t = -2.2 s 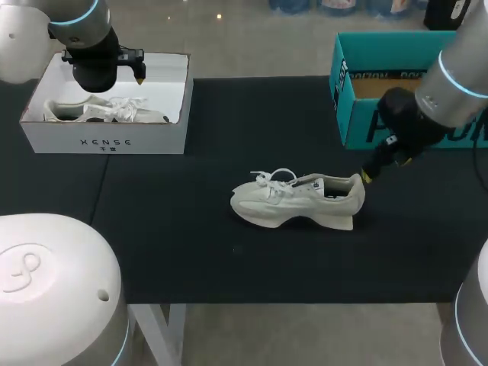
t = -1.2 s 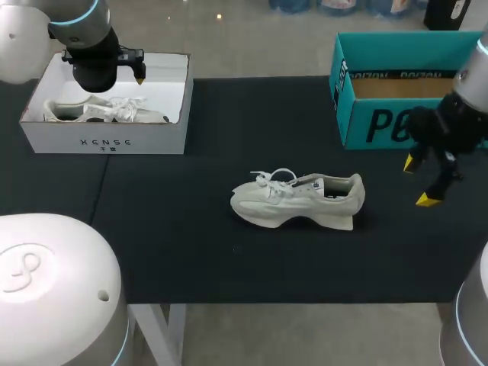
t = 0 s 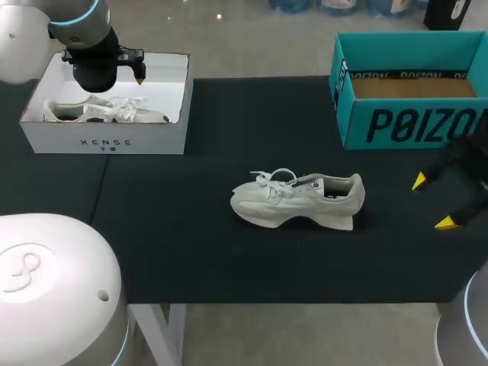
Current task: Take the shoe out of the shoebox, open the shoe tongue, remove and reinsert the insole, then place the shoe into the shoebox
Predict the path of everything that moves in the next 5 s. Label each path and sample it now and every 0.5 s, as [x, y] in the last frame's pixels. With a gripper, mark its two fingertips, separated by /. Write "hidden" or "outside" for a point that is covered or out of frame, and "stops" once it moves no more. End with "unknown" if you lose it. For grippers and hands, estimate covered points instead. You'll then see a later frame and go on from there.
right gripper: [435, 227]/[413, 190] [427, 237]/[413, 198] [420, 247]/[413, 206] [414, 250]/[411, 209] [411, 244]/[405, 204] [401, 245]/[392, 207] [388, 232]/[382, 196] [375, 219]/[371, 185] [361, 221]/[358, 188] [350, 224]/[348, 191] [346, 223]/[345, 191]

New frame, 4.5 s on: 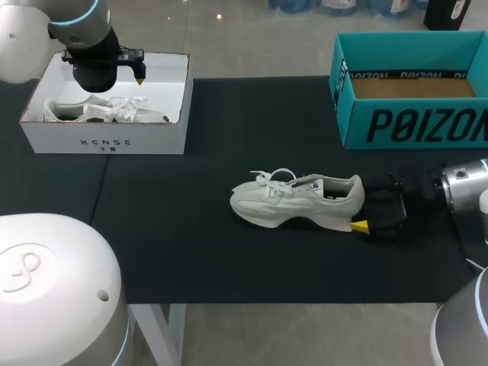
left gripper: [140, 85]/[91, 86] [140, 85]/[91, 86] [140, 85]/[91, 86] [146, 87]/[97, 88] [173, 97]/[125, 100] [200, 107]/[153, 111] [230, 137]/[191, 153] [244, 146]/[216, 172] [246, 144]/[226, 174] [253, 148]/[231, 175] [266, 158]/[236, 175]

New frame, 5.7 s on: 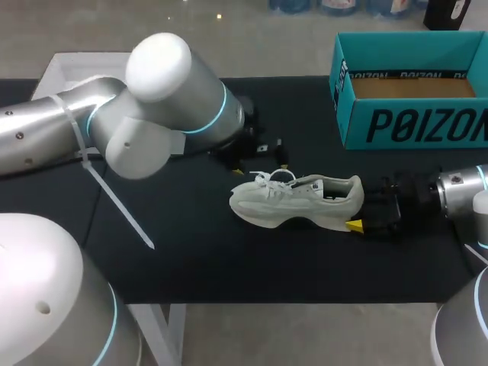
left gripper: [284, 171]/[243, 175] [300, 177]/[255, 177] [318, 187]/[272, 182] [326, 193]/[282, 185] [330, 199]/[288, 188] [326, 203]/[288, 190] [321, 203]/[289, 191] [308, 194]/[292, 188] [289, 180]/[284, 179] [280, 168]/[264, 171] [288, 164]/[266, 172]

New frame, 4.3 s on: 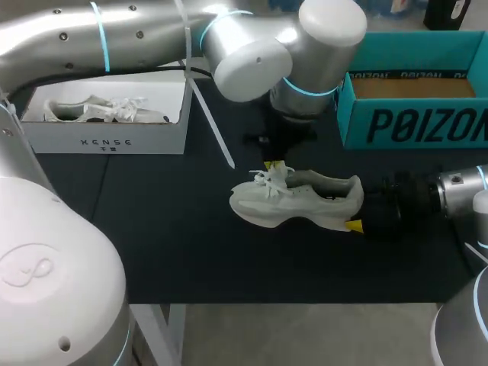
left gripper: [274, 170]/[268, 169] [287, 165]/[256, 173] [290, 163]/[280, 169] [271, 162]/[264, 169] [272, 162]/[254, 171] [286, 159]/[249, 163] [291, 159]/[254, 150] [300, 149]/[274, 127] [312, 169]/[302, 140] [312, 177]/[316, 165] [309, 185]/[314, 178]

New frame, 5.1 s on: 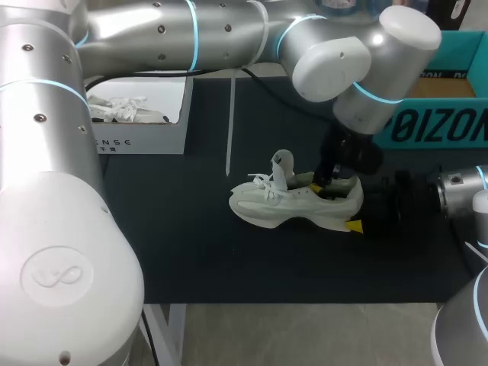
left gripper: [309, 186]/[314, 180] [308, 194]/[312, 188] [308, 196]/[312, 190] [308, 197]/[313, 190] [307, 203]/[311, 193] [305, 210]/[309, 197] [305, 213]/[308, 200] [303, 216]/[306, 203] [301, 213]/[304, 200] [304, 210]/[306, 199] [305, 207]/[307, 196]

